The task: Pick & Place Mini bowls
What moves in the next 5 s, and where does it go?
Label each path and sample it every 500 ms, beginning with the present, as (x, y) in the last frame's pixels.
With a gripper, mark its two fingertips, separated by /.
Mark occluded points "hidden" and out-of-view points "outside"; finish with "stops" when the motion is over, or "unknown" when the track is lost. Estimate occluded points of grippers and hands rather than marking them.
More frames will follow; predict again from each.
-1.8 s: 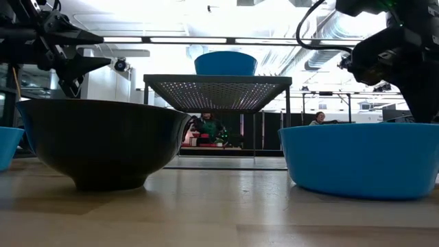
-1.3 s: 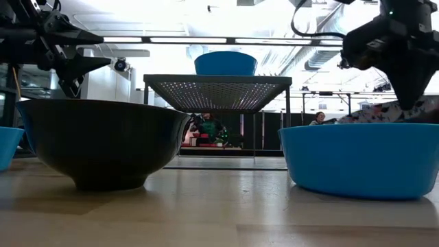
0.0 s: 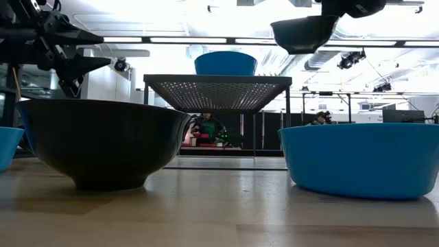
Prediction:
small patterned bowl: (304, 34) (273, 34) (242, 34) (233, 45) (224, 56) hidden hidden hidden hidden hidden hidden
robot's right gripper: (324, 31)/(324, 31) (293, 32)/(293, 32) (260, 41)/(260, 41) (247, 42)/(247, 42) (242, 59)/(242, 59) (241, 72)/(241, 72) (242, 75)/(242, 75) (242, 76)/(242, 76) (243, 80)/(243, 80) (240, 81)/(241, 82) (238, 80)/(243, 83)

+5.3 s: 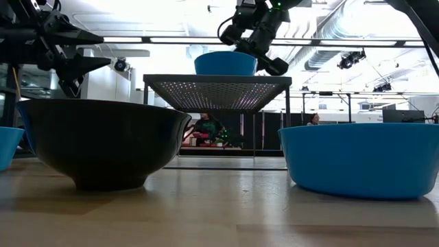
robot's right gripper: (236, 77)/(243, 82) (235, 73)/(244, 80) (237, 68)/(247, 75) (245, 64)/(250, 68) (241, 63)/(241, 64) (243, 74)/(243, 74) (242, 65)/(242, 65) (268, 45)/(268, 45) (319, 35)/(319, 35) (378, 33)/(378, 33) (420, 76)/(420, 76)

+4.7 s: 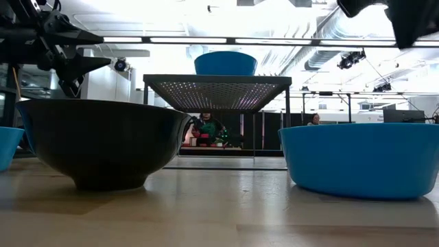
blue plastic bowl: (361, 161) (361, 161) (362, 159) (360, 160) (359, 161) (369, 161) (373, 107) (337, 29) (271, 3) (243, 6) (223, 14)
robot's right gripper: (405, 46)/(405, 46) (421, 93)/(421, 93) (402, 120)/(419, 126) (398, 130)/(421, 137) (396, 149)/(418, 154) (409, 150)/(410, 150) (407, 120)/(407, 120) (376, 38)/(377, 38) outside (271, 3)/(271, 3) (247, 22)/(247, 22)

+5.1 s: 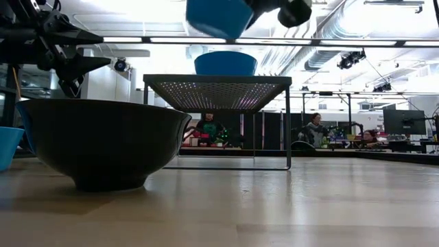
blue plastic bowl: (219, 15) (221, 37) (226, 46) (225, 53) (226, 57) (227, 60) stops
robot's right gripper: (246, 28)/(246, 28) (251, 49)/(251, 49) (252, 54)/(252, 54) (253, 60)/(253, 60) (252, 59)/(255, 61) (249, 54)/(257, 58) (260, 37)/(264, 41) (264, 24)/(264, 24) (251, 30)/(251, 30) (244, 45)/(244, 45) (245, 55)/(245, 55)

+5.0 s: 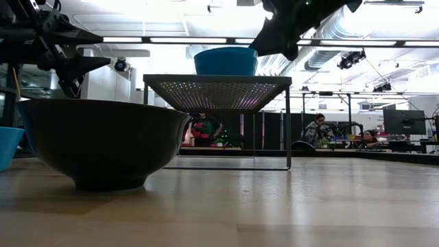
robot's right gripper: (245, 55)/(245, 55) (245, 56)/(245, 56) (259, 32)/(259, 32) (302, 55)/(302, 55) (332, 73)/(332, 73) (344, 76)/(344, 76) (352, 73)/(352, 73) stops

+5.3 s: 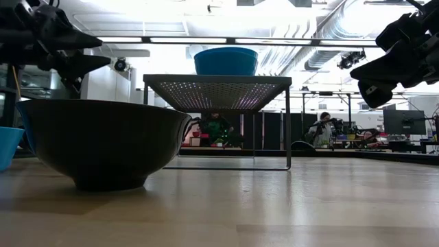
glossy black bowl: (104, 142) (104, 142) (104, 142) (104, 142) (104, 142) (104, 142) (104, 142) (97, 142) (69, 140) hidden hidden
robot's left gripper: (110, 57)/(102, 40) (96, 57)/(80, 40) (100, 64)/(86, 44) (70, 86)/(65, 62) (84, 98)/(94, 79) (94, 110)/(105, 97) (87, 118)/(96, 106) (75, 139)/(79, 132) (74, 132)/(74, 131) (103, 76)/(103, 75) outside

